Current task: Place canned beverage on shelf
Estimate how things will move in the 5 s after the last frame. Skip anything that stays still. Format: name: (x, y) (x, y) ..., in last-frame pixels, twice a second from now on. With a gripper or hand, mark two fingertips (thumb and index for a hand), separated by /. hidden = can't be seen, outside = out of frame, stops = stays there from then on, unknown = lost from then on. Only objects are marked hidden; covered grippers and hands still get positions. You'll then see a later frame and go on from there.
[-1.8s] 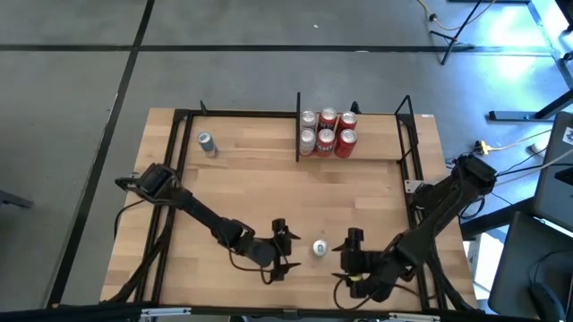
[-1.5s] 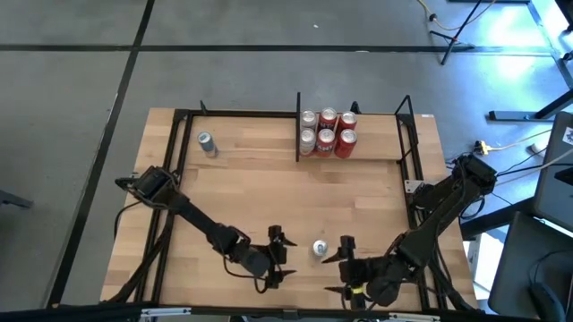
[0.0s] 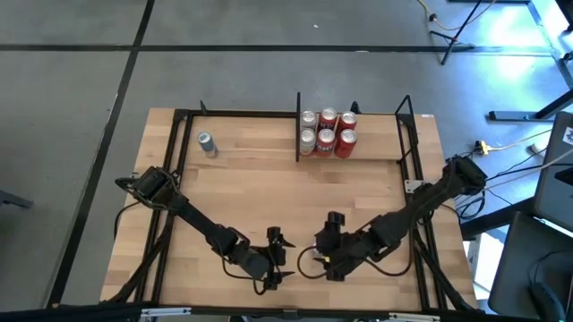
slim silver and blue can: (320, 250) (320, 250) (320, 250) (321, 248) (339, 224) (359, 190) (377, 163) (374, 137) (368, 126) stops
robot's left gripper: (296, 247)/(295, 271) (296, 247)/(295, 271) (295, 247)/(295, 271) (295, 247)/(294, 270) (282, 250)/(281, 273) (266, 230)/(267, 252) (270, 224)/(267, 246) stops
robot's right gripper: (314, 258)/(315, 237) (318, 255)/(321, 235) (315, 256)/(317, 236) (313, 253)/(314, 240) (331, 227)/(333, 214) (353, 190)/(358, 177) (375, 161)/(382, 151) (369, 137)/(376, 127) (364, 122)/(370, 115) stops

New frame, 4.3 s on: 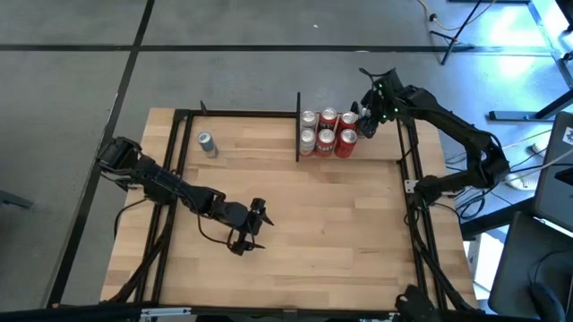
slim silver and blue can: (208, 145) (208, 145) (208, 145) (208, 145) (208, 145) hidden (208, 145) (213, 149) (227, 160) (244, 178) (267, 214)
robot's left gripper: (274, 226)/(265, 246) (274, 225)/(265, 246) (275, 225)/(266, 245) (277, 217)/(271, 239) (245, 160)/(252, 181) (195, 129)/(212, 140) (195, 129)/(212, 138) (196, 133)/(213, 142) (209, 139)/(216, 146) (239, 164)/(242, 174) (268, 207)/(267, 219)
robot's right gripper: (360, 122)/(366, 115) (362, 124)/(368, 117) (361, 124)/(370, 113) (346, 123)/(353, 109) (314, 179)/(314, 158) (310, 197)/(309, 176) (309, 197)/(309, 176) (309, 198)/(308, 176) (307, 197)/(307, 176) (305, 196)/(306, 175) (303, 199)/(303, 179)

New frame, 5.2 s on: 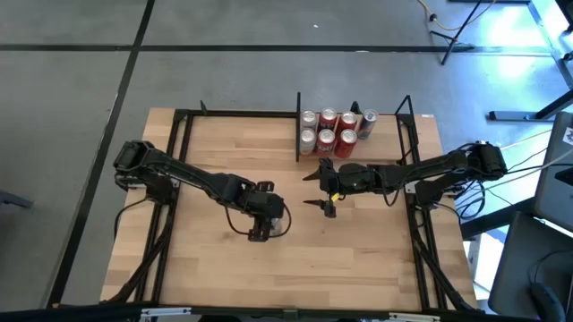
slim silver and blue can: (274, 225) (272, 232) (270, 236) (270, 237) (270, 237) (270, 237) (271, 236) (270, 236) (281, 228) (302, 213) (343, 181)
robot's left gripper: (274, 212)/(273, 224) (279, 217)/(275, 235) (274, 208)/(270, 230) (252, 214)/(251, 234) (253, 219)/(253, 238) stops
robot's right gripper: (303, 200)/(303, 180) (303, 200)/(303, 180) (302, 207)/(300, 187) (286, 231)/(283, 210) (267, 238)/(264, 217) (267, 241)/(263, 220) (269, 245)/(264, 224) (267, 243)/(263, 222) (265, 240)/(263, 228) (298, 220)/(295, 207) (341, 183)/(341, 171)

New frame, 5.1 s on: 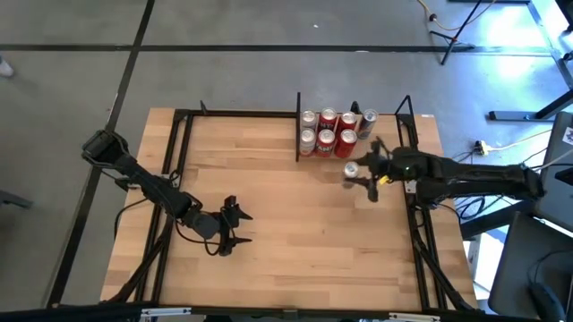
slim silver and blue can: (350, 174) (338, 198) (336, 201) (333, 204) (331, 205) (330, 205) (332, 204) (338, 199) (347, 181) (356, 162) (365, 143)
robot's right gripper: (345, 177)/(346, 166) (338, 200)/(334, 189) (327, 205)/(324, 194) (326, 207)/(323, 189) (324, 198)/(325, 178) (320, 207)/(327, 188) (325, 210)/(334, 192) (337, 200)/(341, 190) (363, 167)/(368, 157) (366, 148)/(370, 139) (366, 148)/(370, 139)

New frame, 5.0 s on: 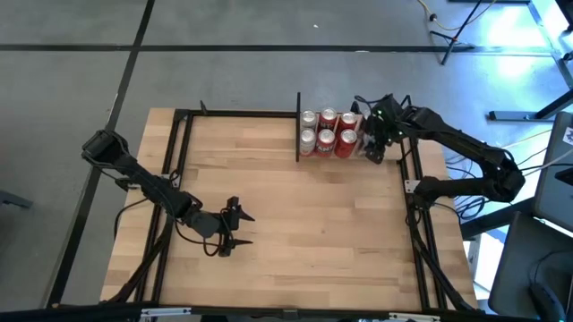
hand (passer-by) on the left: outside outside outside outside outside outside outside outside outside (122, 3)/(117, 6) (202, 23)/(198, 29)
robot's left gripper: (255, 221)/(253, 241) (255, 221)/(253, 241) (255, 223)/(252, 243) (255, 223)/(252, 243) (265, 209)/(264, 229) (260, 189)/(260, 194) (241, 182)/(241, 182) (233, 186)/(233, 186) (230, 186)/(230, 186) stops
robot's right gripper: (366, 148)/(370, 139) (365, 145)/(370, 134) (365, 144)/(371, 131) (366, 134)/(374, 121) (333, 138)/(337, 126) (321, 170)/(322, 159) (335, 177)/(335, 176) (341, 176)/(341, 175) (349, 176)/(349, 175) (358, 173)/(358, 172) (358, 177)/(358, 176)

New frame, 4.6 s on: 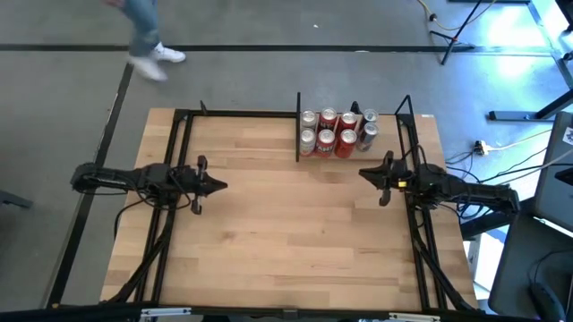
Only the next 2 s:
hand (passer-by) on the left: (122, 3)/(117, 6) (222, 29)/(218, 35) (322, 44)/(318, 49) (452, 63)/(448, 70) (561, 79)/(558, 89)

